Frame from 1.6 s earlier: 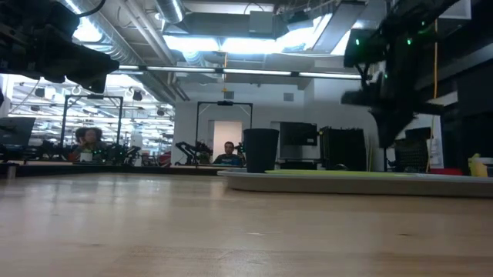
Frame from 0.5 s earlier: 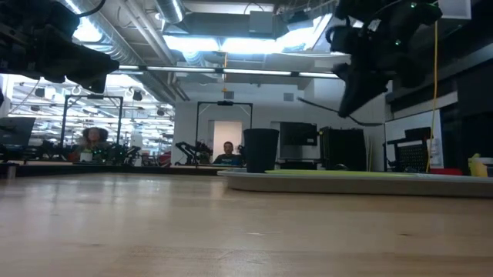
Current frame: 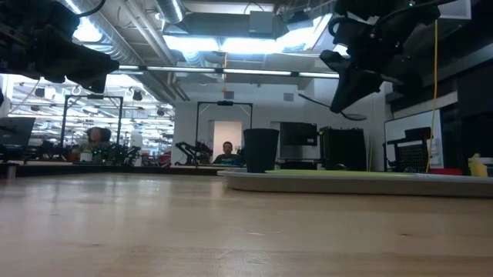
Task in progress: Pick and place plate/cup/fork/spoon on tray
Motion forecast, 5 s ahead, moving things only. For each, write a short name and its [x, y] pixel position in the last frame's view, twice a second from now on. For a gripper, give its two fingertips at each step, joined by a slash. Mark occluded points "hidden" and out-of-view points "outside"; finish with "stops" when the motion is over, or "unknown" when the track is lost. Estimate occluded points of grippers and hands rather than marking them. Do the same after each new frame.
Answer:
dark spoon: [334, 110] [366, 121] [397, 133] [436, 155] [450, 174] [433, 175] hidden hidden hidden hidden hidden
robot's right gripper: [329, 114]/[329, 114] [355, 129]/[355, 129] [391, 142]/[391, 142] [426, 158]/[426, 158] [434, 180]/[432, 180] [422, 180]/[419, 180] [430, 180]/[423, 180] [425, 177]/[412, 177] [375, 132]/[367, 128] [340, 88]/[342, 90] [316, 72]/[322, 77]

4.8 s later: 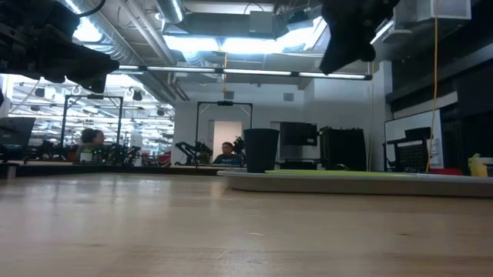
robot's right gripper: [321, 74]/[324, 78] [339, 118]/[346, 121] [375, 162]/[385, 164] [409, 170]/[419, 170] [406, 171]/[416, 170] [415, 186]/[425, 184] [413, 193]/[422, 191] [407, 194]/[416, 193] [409, 195]/[416, 195] [410, 195]/[417, 195] [409, 191]/[416, 191]

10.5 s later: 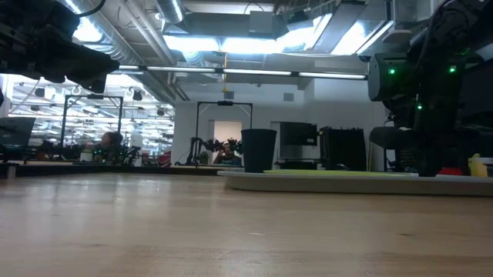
robot's right gripper: [417, 190]/[419, 190] [418, 190]/[420, 190] [418, 190]/[421, 190] [419, 190]/[431, 190] [415, 181]/[427, 181] [428, 177]/[440, 177] [437, 185]/[450, 185] [446, 188]/[447, 188] [456, 193]/[457, 193] [459, 194]/[459, 194] [456, 191]/[457, 191]

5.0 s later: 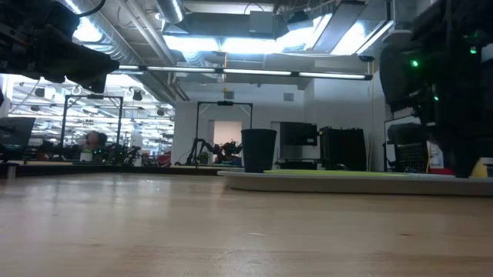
robot's right gripper: [456, 191]/[457, 191] [391, 139]/[392, 139] [332, 125]/[332, 125] [366, 124]/[365, 124] [382, 100]/[381, 100] [388, 81]/[387, 81] [398, 70]/[397, 70] stops

